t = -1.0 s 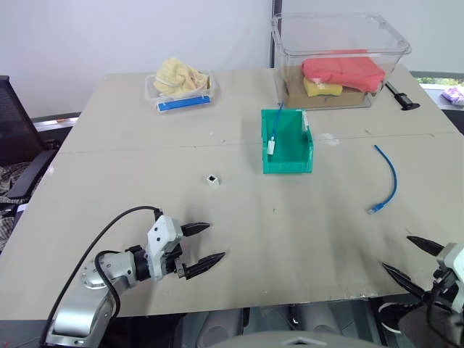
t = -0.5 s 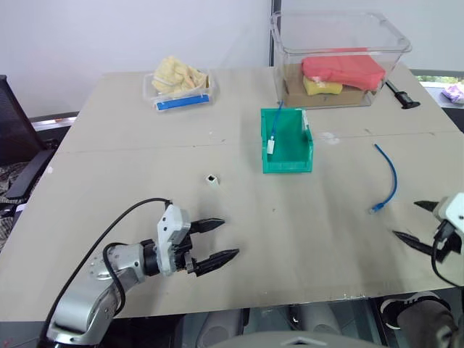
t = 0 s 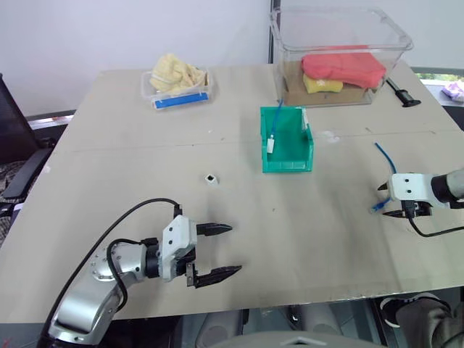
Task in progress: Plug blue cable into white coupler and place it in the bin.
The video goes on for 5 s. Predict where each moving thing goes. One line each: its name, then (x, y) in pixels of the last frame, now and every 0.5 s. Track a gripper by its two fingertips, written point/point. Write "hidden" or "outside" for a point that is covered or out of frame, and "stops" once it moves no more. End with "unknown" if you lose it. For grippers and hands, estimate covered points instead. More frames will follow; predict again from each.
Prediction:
blue network cable: (390, 181) (368, 185) (307, 185) (313, 187) (315, 187) (314, 185) (319, 190) (324, 191) stops
left gripper: (233, 228)/(242, 267) (232, 217)/(245, 253) (228, 209)/(241, 240) (254, 195)/(265, 224) (271, 196)/(278, 210) (280, 199)/(283, 205) (286, 201)/(288, 205) (287, 202)/(289, 207) (284, 191)/(288, 204) (205, 162)/(222, 178) (210, 175)/(223, 182)
right gripper: (377, 189)/(382, 214) (344, 200)/(344, 208) (279, 196)/(278, 202) (334, 207)/(324, 233) (360, 218)/(343, 247) (354, 214)/(335, 239) (321, 204)/(304, 216) (299, 191)/(289, 200) (293, 195)/(289, 200) (299, 193)/(296, 197) (299, 194)/(295, 199)

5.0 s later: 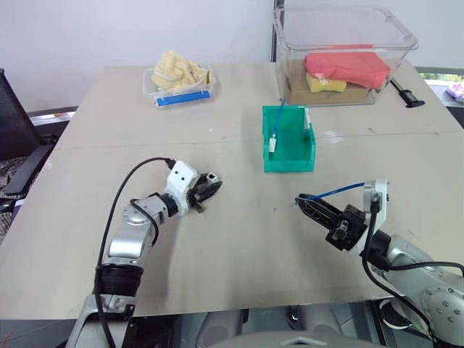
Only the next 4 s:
blue network cable: (327, 193) (314, 185) (298, 175) (288, 167) (284, 162) (283, 163) (329, 114) (330, 107) (319, 128)
small white coupler: (213, 179) (229, 189) (249, 202) (262, 210) (262, 212) (261, 215) (283, 152) (285, 132) (278, 137)
left gripper: (210, 175)/(223, 182) (227, 186)/(238, 194) (250, 198)/(258, 209) (264, 206)/(269, 220) (264, 207)/(269, 220) (264, 207)/(270, 227) (237, 196)/(250, 216) (225, 187)/(240, 206) (220, 183)/(236, 199)
right gripper: (299, 194)/(295, 199) (286, 196)/(283, 202) (270, 199)/(268, 206) (262, 199)/(260, 207) (260, 202)/(259, 210) (260, 205)/(258, 212) (290, 139)/(287, 145) (319, 130)/(308, 144) (355, 155)/(334, 181)

